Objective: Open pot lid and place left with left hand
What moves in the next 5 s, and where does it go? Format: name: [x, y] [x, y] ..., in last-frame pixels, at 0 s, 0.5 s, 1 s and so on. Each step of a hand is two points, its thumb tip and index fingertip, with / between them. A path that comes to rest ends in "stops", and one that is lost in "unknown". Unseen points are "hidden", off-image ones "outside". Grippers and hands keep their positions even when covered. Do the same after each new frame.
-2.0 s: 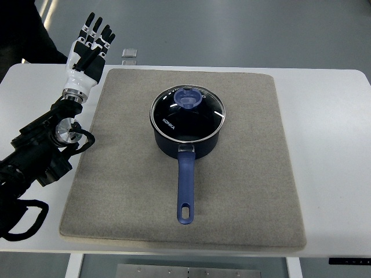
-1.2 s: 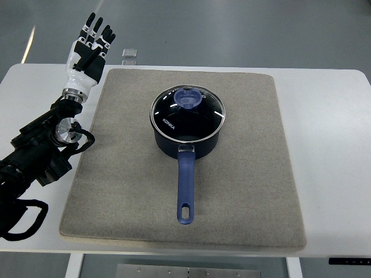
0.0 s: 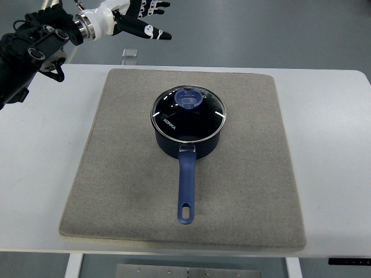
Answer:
black and white robot hand: [170, 37]/[169, 5] [168, 74]/[200, 37] [166, 90]/[209, 67] [168, 100]/[215, 86] [168, 99]/[219, 89] [162, 109]/[212, 98] [161, 107]/[212, 98] [161, 107]/[212, 98] [162, 109]/[213, 99] [163, 111]/[214, 101] [165, 110]/[216, 99]

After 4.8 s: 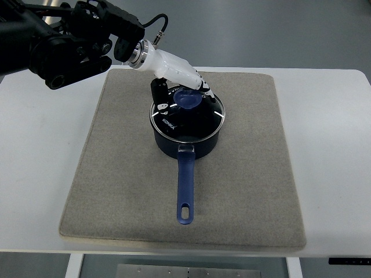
glass lid with blue knob: [188, 113] [188, 113] [188, 113] [188, 113] [188, 113] [188, 113] [190, 111] [189, 112] [191, 108] [161, 81] [136, 64]
black and white robot hand: [164, 112]/[214, 102] [166, 106]/[217, 95] [168, 102]/[219, 90] [167, 103]/[216, 93] [167, 104]/[211, 97] [171, 105]/[207, 99] [176, 101]/[206, 96] [174, 102]/[206, 97] [176, 99]/[207, 93] [147, 75]/[170, 63] [123, 61]/[140, 45]

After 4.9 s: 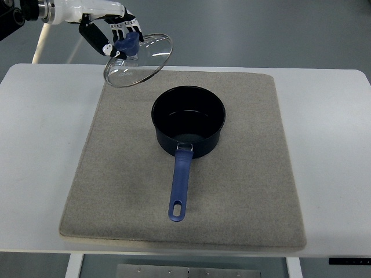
glass lid with blue knob: [138, 60] [129, 78] [119, 97] [113, 112] [122, 114] [125, 115] stops
black and white robot hand: [125, 57]/[141, 41] [117, 76]/[134, 61] [109, 94]/[127, 81] [104, 109]/[122, 98] [114, 112]/[131, 100] [118, 113]/[135, 101] [119, 119]/[145, 99] [130, 62]/[149, 17] [116, 39]/[105, 16] [94, 35]/[81, 35] [88, 49]/[80, 46]

